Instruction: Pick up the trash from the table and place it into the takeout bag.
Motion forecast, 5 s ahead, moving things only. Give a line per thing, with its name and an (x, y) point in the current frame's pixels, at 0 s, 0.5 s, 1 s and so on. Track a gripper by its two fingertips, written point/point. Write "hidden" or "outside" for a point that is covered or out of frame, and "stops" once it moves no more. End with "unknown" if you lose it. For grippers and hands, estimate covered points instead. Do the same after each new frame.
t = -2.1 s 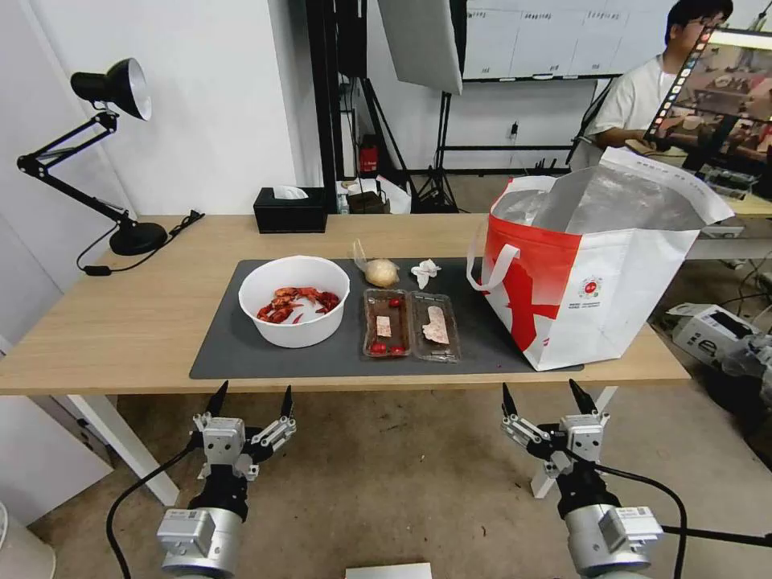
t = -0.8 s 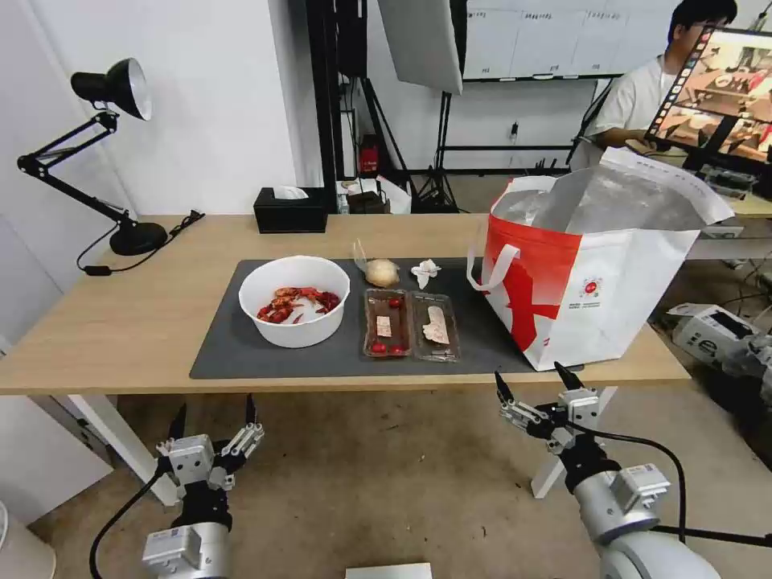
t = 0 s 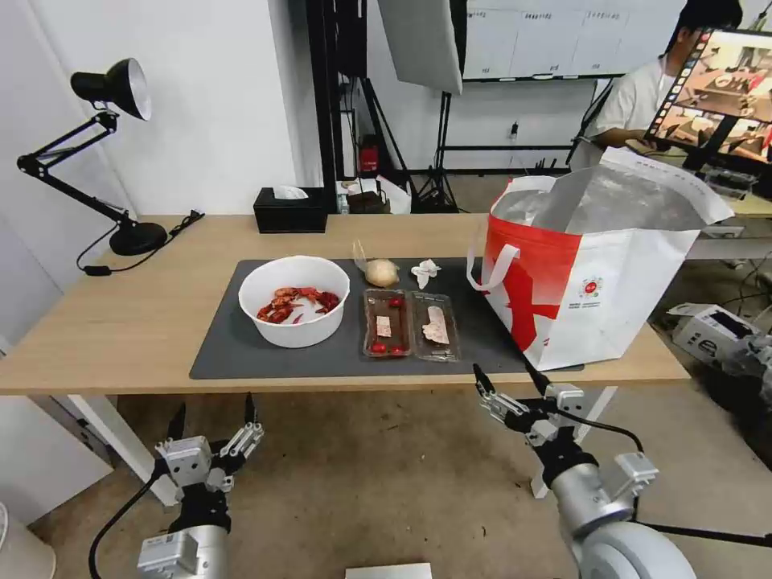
clear plastic clamshell food box: (410, 326) (410, 326) (410, 326) (410, 326) (410, 325) (409, 324) (410, 322) (409, 318) (400, 317) (390, 319) (390, 320)
robot's left gripper: (182, 408)/(250, 395) (185, 412)/(252, 398) (182, 417)/(249, 403) (184, 419)/(250, 405) (179, 417)/(247, 404) (180, 418)/(247, 405) (178, 419)/(246, 405) (176, 419)/(244, 405) (173, 419)/(242, 405) (169, 419)/(239, 405) (163, 417)/(234, 402)
robot's right gripper: (525, 368)/(475, 366) (458, 374)/(434, 339) (432, 366)/(414, 326) (431, 367)/(415, 325) (427, 366)/(415, 321) (429, 361)/(419, 317) (433, 355)/(422, 311) (445, 341)/(430, 299) (433, 314)/(412, 277) (393, 324)/(372, 287) (408, 298)/(379, 270)

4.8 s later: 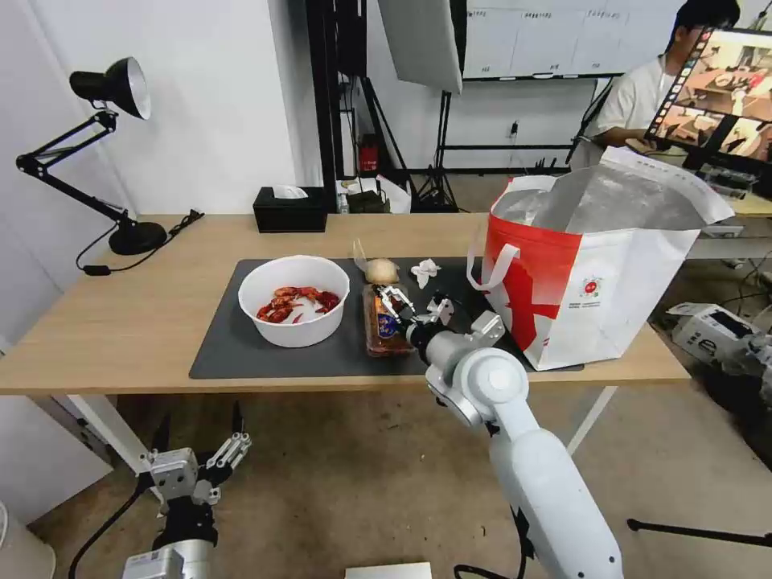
robot's left gripper: (166, 418)/(237, 404) (160, 415)/(232, 400) (167, 411)/(238, 399) (203, 397)/(266, 389) (258, 374)/(302, 355) (278, 367)/(317, 347) (303, 356)/(340, 337) (329, 350)/(365, 332) (343, 348)/(378, 330) (351, 341)/(386, 320) (362, 341)/(394, 316)
robot's right gripper: (398, 322)/(376, 285) (408, 260)/(373, 269) (380, 279)/(370, 286) (378, 290)/(378, 291) (374, 290)/(374, 290) (376, 297)/(375, 297) (373, 291)/(373, 291) (382, 292)/(382, 292) stops

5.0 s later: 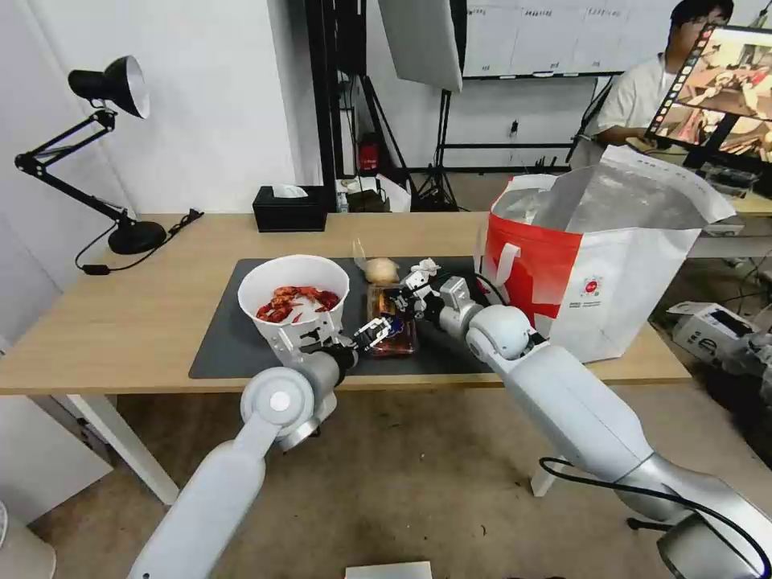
clear plastic clamshell food box: (391, 320) (392, 320) (394, 318) (395, 317) (395, 305) (405, 279) (459, 222) (512, 165) (554, 146) (579, 185) hidden
robot's left gripper: (362, 341)/(394, 316) (371, 341)/(401, 317) (380, 333)/(393, 323) (385, 327)/(385, 327) (386, 317)/(387, 317) (379, 290)/(379, 289) (389, 214)/(389, 214) (469, 151)/(469, 151) (553, 167)/(553, 167) (563, 184)/(572, 188) (534, 155)/(580, 173)
robot's right gripper: (386, 292)/(386, 292) (388, 292)/(388, 292) (388, 292)/(387, 293) (386, 292)/(386, 292) (409, 259)/(400, 263) (476, 283)/(441, 296) (529, 340)/(476, 360) (532, 374)/(478, 390) (517, 391)/(464, 407) (515, 389)/(462, 406) (511, 389)/(458, 405)

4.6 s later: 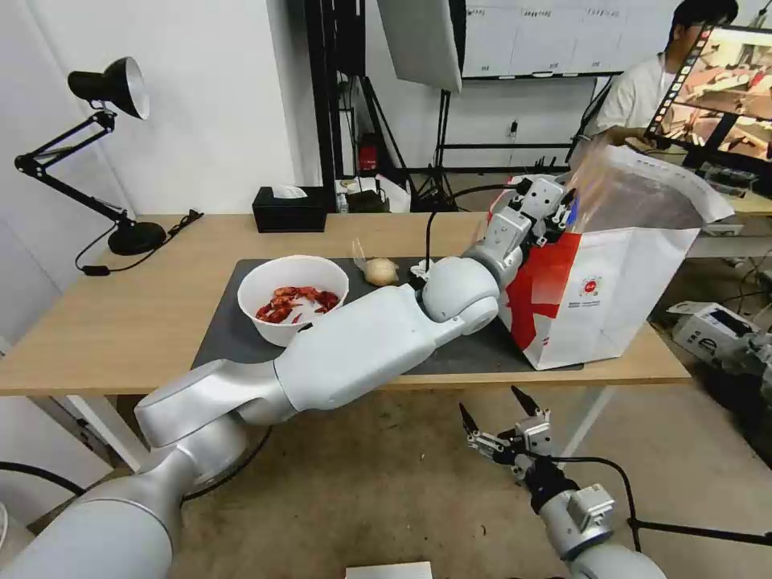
robot's left gripper: (559, 183)/(576, 191) (526, 151)/(578, 172) (472, 144)/(535, 164) (344, 191)/(401, 209) (234, 297)/(296, 309) (218, 372)/(278, 381) (227, 386)/(285, 395) (225, 384)/(284, 393) (222, 381)/(281, 390) (213, 385)/(273, 394) (213, 387)/(273, 396)
robot's right gripper: (515, 390)/(462, 406) (512, 386)/(459, 402) (526, 375)/(470, 389) (524, 352)/(466, 364) (519, 355)/(461, 367) (517, 379)/(462, 390) (509, 385)/(455, 397) (503, 374)/(449, 388) (463, 334)/(414, 351) (431, 293)/(383, 307) (437, 273)/(388, 277)

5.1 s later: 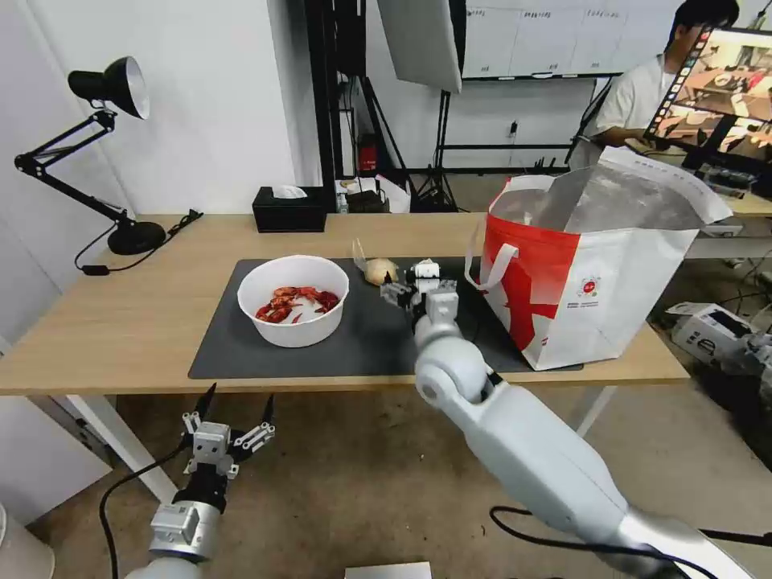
crumpled white tissue: (425, 273) hidden hidden hidden hidden hidden hidden hidden hidden (460, 172) (541, 155)
robot's right gripper: (438, 268)/(390, 270) (445, 253)/(399, 251) (446, 257)/(403, 255) (439, 259)/(399, 260) (441, 263)/(401, 265) (446, 266)/(407, 268) (436, 271)/(414, 272) (422, 273)/(422, 273) (430, 233)/(430, 233) (450, 173)/(450, 173) (551, 167)/(550, 167)

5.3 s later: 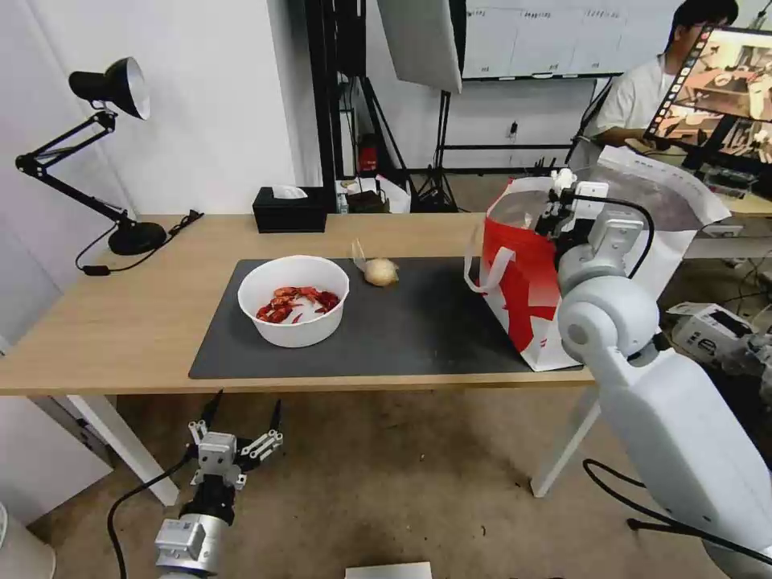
robot's right gripper: (559, 190)/(556, 190) (576, 195)/(537, 192) (572, 186)/(513, 180) (534, 203)/(476, 216) (527, 299)/(471, 317) (518, 365)/(465, 378) (514, 374)/(461, 386) (514, 376)/(461, 388) (509, 375)/(456, 387) (487, 333)/(436, 346) (451, 262)/(403, 278)

